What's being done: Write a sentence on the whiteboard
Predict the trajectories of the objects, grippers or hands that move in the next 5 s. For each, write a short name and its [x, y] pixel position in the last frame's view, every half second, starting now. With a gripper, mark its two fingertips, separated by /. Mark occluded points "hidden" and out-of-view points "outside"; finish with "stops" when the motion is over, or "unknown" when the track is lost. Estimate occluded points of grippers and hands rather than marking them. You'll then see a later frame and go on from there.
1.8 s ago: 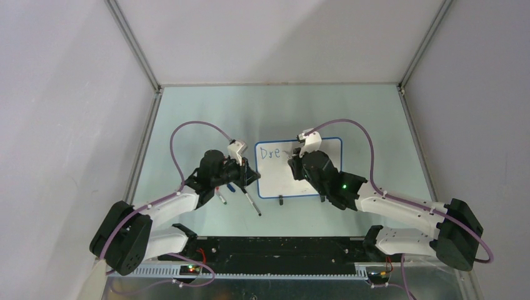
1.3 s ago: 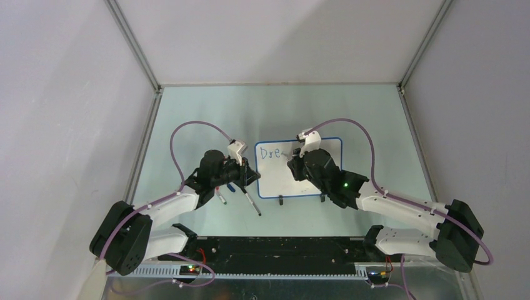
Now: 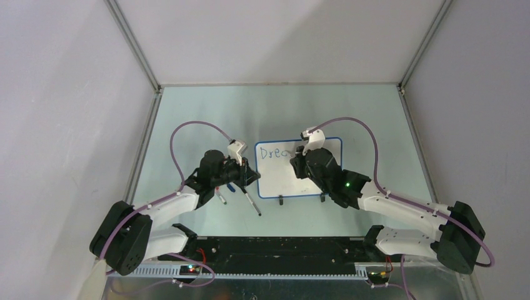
robot's right gripper: [293, 159]/[294, 159] [295, 160]/[296, 160] [297, 161]/[299, 161] [299, 160]/[301, 160] [300, 161]/[301, 160] [303, 155]/[305, 155] [294, 160]/[296, 159] [298, 159]/[299, 159] stops

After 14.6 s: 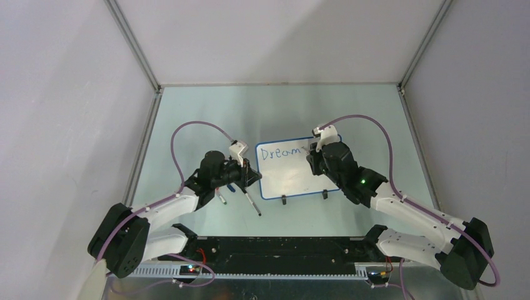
blue-ink marker: [311, 154] [312, 155] [314, 155] [314, 157] [313, 159] [312, 163] [301, 169] [296, 170] [294, 170] stops
robot's right gripper: [309, 156]/[311, 155] [310, 157]/[311, 157] [312, 158]/[314, 157] [312, 159]/[313, 159] [310, 161]/[311, 160] [310, 162]/[311, 161] [297, 169]/[298, 168] [289, 173]/[290, 172] [288, 174]/[289, 173] [288, 172]/[290, 171] [289, 170]/[291, 169]

